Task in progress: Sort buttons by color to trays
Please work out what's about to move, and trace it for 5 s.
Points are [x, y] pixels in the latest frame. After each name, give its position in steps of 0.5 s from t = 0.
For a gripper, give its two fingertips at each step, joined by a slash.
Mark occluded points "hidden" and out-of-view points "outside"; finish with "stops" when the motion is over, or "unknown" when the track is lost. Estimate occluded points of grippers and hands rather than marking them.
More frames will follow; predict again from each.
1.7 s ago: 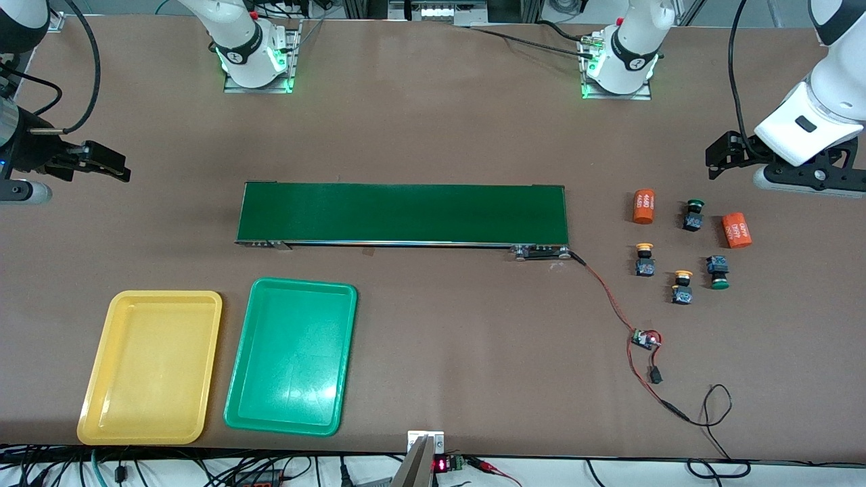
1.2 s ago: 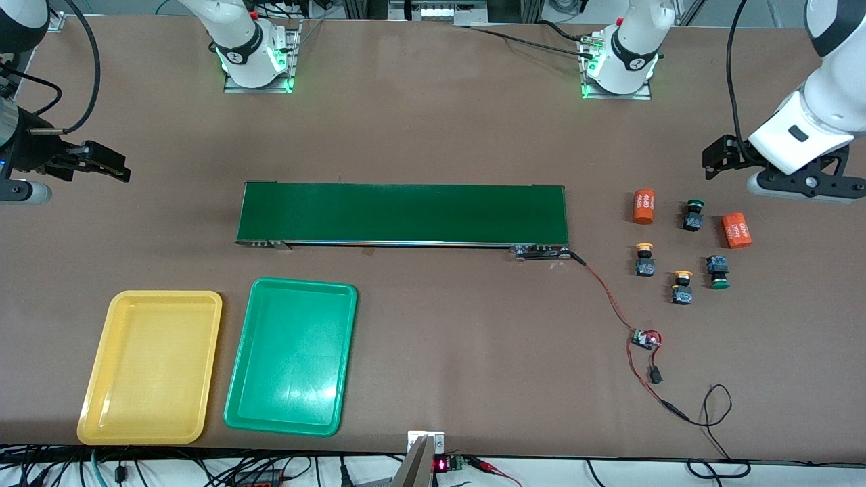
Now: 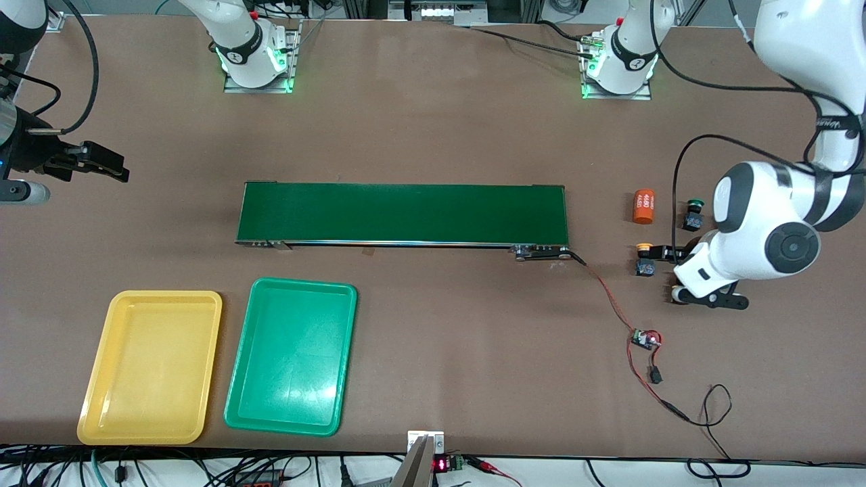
yellow push button: [645, 260] [645, 260] [644, 258] [633, 247] hidden [525, 216] [521, 216] [513, 216] [505, 216] [498, 216] [491, 216]
robot's left gripper: [655, 256]/[695, 261] [637, 269]/[674, 274] [628, 267]/[656, 270] [630, 260]/[646, 262] [564, 233]/[580, 238] [518, 224]/[534, 227] [523, 227]/[562, 233] [627, 264]/[670, 266] [665, 305]/[704, 312] [661, 295]/[696, 301] [670, 290]/[686, 292]
robot's right gripper: [72, 176]/[125, 178] [72, 176]/[125, 178] [72, 176]/[124, 178] [72, 177]/[124, 178] [73, 177]/[125, 178] [74, 177]/[126, 178] [78, 181]/[130, 182] [84, 184]/[135, 184] [110, 183]/[161, 181] [129, 184]/[179, 181] [141, 168]/[188, 165]

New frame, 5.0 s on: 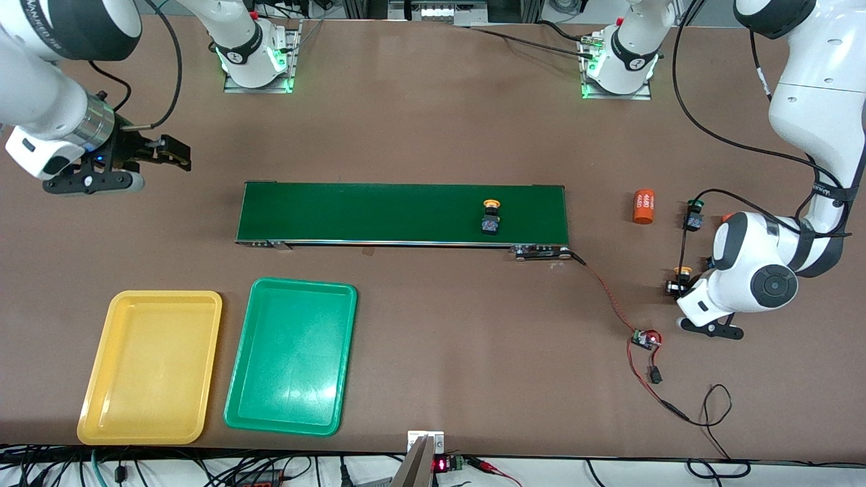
yellow push button: [491, 216] [483, 216] [476, 216] [467, 216] [458, 216] [449, 216] [441, 216] [432, 216] [424, 216] [416, 216] [407, 215]
yellow push button: [682, 284] [640, 258] [576, 231] [541, 215] [530, 215] [522, 215] [514, 215] [505, 215] [497, 215] [488, 215] [480, 215]
robot's left gripper: [671, 291]/[687, 293] [633, 268]/[649, 272] [564, 239]/[581, 242] [529, 222]/[545, 224] [524, 227]/[560, 228] [588, 243]/[629, 246] [628, 243]/[671, 251] [652, 228]/[692, 238] [639, 207]/[673, 216] [628, 202]/[658, 210] [634, 213]/[649, 223]
robot's right gripper: [139, 170]/[187, 167] [183, 155]/[229, 156] [223, 159]/[268, 155] [238, 167]/[282, 165] [261, 169]/[304, 170] [263, 169]/[306, 169] [263, 169]/[306, 169] [263, 169]/[306, 170] [267, 177]/[310, 176] [283, 187]/[325, 185] [284, 204]/[325, 203]

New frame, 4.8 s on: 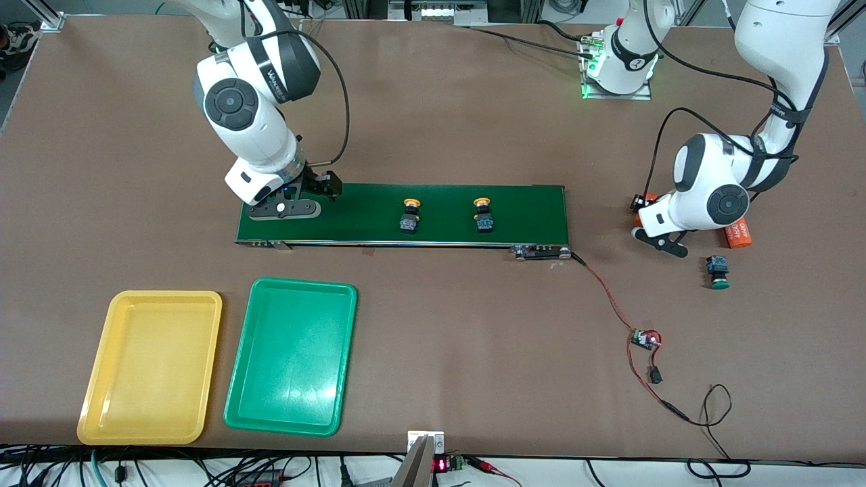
yellow push button: [410, 215] [402, 215] [393, 215] [385, 215] [377, 215] [368, 215] [361, 215] [354, 215] [348, 214] [272, 235] [198, 262]
yellow push button: [483, 215] [475, 215] [466, 215] [458, 215] [450, 215] [441, 214] [434, 214] [426, 214] [418, 214] [409, 214] [402, 214]
orange cylinder with white print: [645, 208] hidden [540, 216] [534, 215] [525, 211] [516, 209] [508, 208] [501, 208] [493, 208] [484, 208] [476, 208]
robot's left gripper: [635, 209]/[652, 216] [617, 223]/[629, 239] [563, 215]/[568, 234] [539, 204]/[541, 224] [540, 198]/[546, 233] [601, 222]/[623, 258] [691, 237]/[734, 255] [730, 222]/[771, 230] [726, 232]/[764, 235] [721, 231]/[749, 233] [729, 228]/[748, 230]
robot's right gripper: [290, 201]/[331, 199] [282, 205]/[322, 204] [298, 204]/[338, 204] [314, 211]/[352, 211] [322, 212]/[360, 213] [324, 213]/[362, 214] [326, 215]/[363, 216] [330, 222]/[366, 222] [342, 227]/[357, 227] [267, 250]/[286, 249] [165, 273]/[184, 271]

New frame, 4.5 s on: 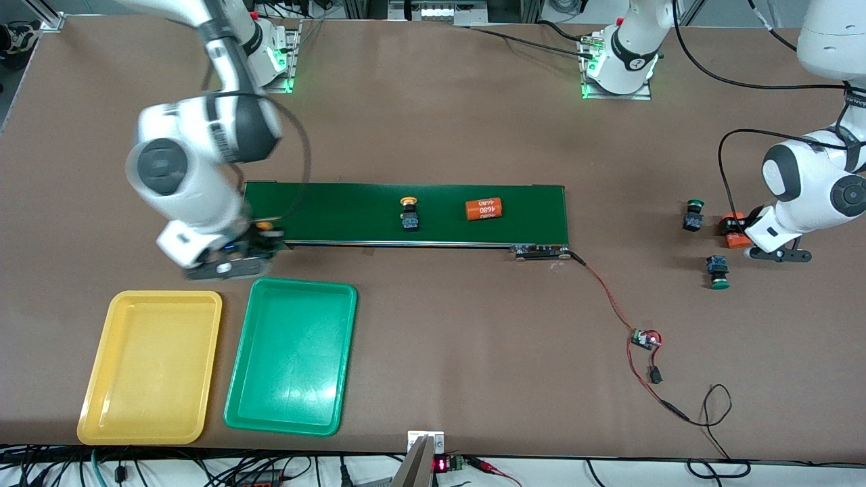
yellow push button: [265, 237] [192, 264] [147, 297] [137, 317] [141, 323] stops
yellow push button: [409, 214] [401, 214] [393, 214] [385, 214] [377, 214] [369, 213] [362, 212] [354, 212] [346, 212] [338, 212] [331, 212]
orange cylinder with white print: [483, 208] [475, 208] [467, 208] [459, 208] [451, 208] [444, 208] [436, 208] [428, 208] [421, 208] [413, 208] [406, 208]
orange cylinder with white print: [736, 230] [734, 227] [679, 222] [594, 216] [548, 212] [535, 213] [528, 214] [521, 213] [515, 212] [507, 212] [500, 212]
robot's left gripper: [722, 232]/[747, 233] [730, 228]/[749, 230] [675, 225]/[694, 233] [590, 204]/[603, 221] [544, 201]/[549, 221] [537, 204]/[540, 223] [538, 200]/[543, 236] [594, 219]/[614, 256] [659, 238]/[696, 263] [694, 241]/[732, 250] [680, 225]/[715, 228]
robot's right gripper: [256, 254]/[275, 252] [164, 274]/[182, 272] [142, 311]/[161, 308] [124, 330]/[141, 327] [131, 333]/[157, 328] [145, 329]/[185, 322] [176, 273]/[217, 270] [239, 232]/[280, 234] [287, 215]/[326, 217] [304, 210]/[341, 210] [308, 210]/[344, 209]

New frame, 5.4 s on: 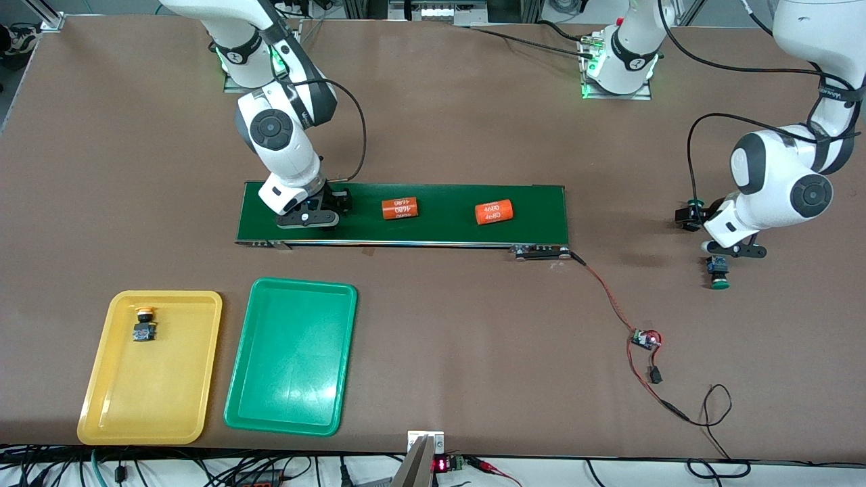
yellow push button: [326, 212] [320, 211] [247, 237] [176, 277] [167, 313] [169, 322] stops
orange cylinder with white print: [399, 208] [392, 208] [385, 208] [377, 208] [369, 210] [362, 210] [354, 210] [346, 210] [338, 210] [331, 210] [322, 210]
orange cylinder with white print: [494, 212] [487, 212] [479, 212] [471, 211] [464, 211] [457, 211] [449, 211] [440, 211] [433, 211] [424, 211] [416, 211]
green push button: [693, 215] [693, 215] [691, 211] [698, 204] [681, 203] [635, 201] [574, 199] [535, 205] [522, 210] [515, 210] [506, 210]
robot's left gripper: [678, 220]/[713, 224] [669, 222]/[702, 225] [677, 217]/[692, 220] [686, 211]/[701, 214] [665, 212]/[681, 216] [618, 211]/[634, 214] [560, 209]/[576, 210] [519, 215]/[534, 217] [512, 217]/[541, 219] [544, 222]/[581, 224] [631, 241]/[672, 238]
robot's right gripper: [311, 216]/[342, 214] [314, 221]/[330, 221] [231, 249]/[250, 248] [167, 281]/[186, 279] [157, 317]/[176, 315] [160, 327]/[179, 325] [151, 331]/[191, 326] [152, 285]/[196, 286] [188, 218]/[230, 219] [192, 202]/[236, 200] [150, 188]/[198, 187]

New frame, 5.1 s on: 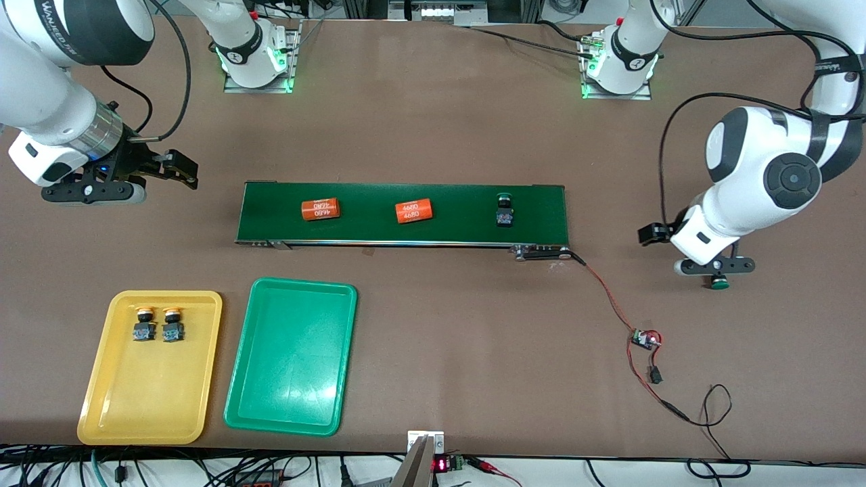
orange cylinder with white print: [321, 210] [312, 210] [305, 210] [297, 210] [289, 210] [281, 210] [274, 210] [266, 210] [258, 210] [250, 213] [245, 215]
orange cylinder with white print: [414, 211] [406, 211] [398, 211] [390, 211] [382, 210] [374, 210] [366, 210] [358, 210] [350, 210] [342, 210] [338, 210]
green push button: [505, 210] [496, 210] [489, 210] [481, 210] [473, 210] [465, 210] [458, 210] [450, 210] [441, 210] [434, 210] [430, 210]
green push button: [719, 272] [719, 272] [719, 272] [717, 272] [717, 272] [706, 264] [686, 250] [619, 229] [548, 212] [519, 210] [517, 211]
robot's left gripper: [645, 242]/[686, 240] [708, 249]/[750, 252] [703, 267]/[742, 268] [697, 268]/[726, 267] [701, 268]/[716, 267] [703, 256]/[720, 257] [677, 239]/[694, 241] [608, 225]/[625, 228] [538, 203]/[555, 205] [516, 207]/[532, 208] [509, 207]/[539, 210]
robot's right gripper: [145, 187]/[193, 186] [149, 189]/[197, 188] [150, 190]/[198, 188] [169, 190]/[215, 187] [181, 183]/[225, 180] [218, 176]/[261, 175] [255, 192]/[295, 191] [271, 193]/[310, 192] stops

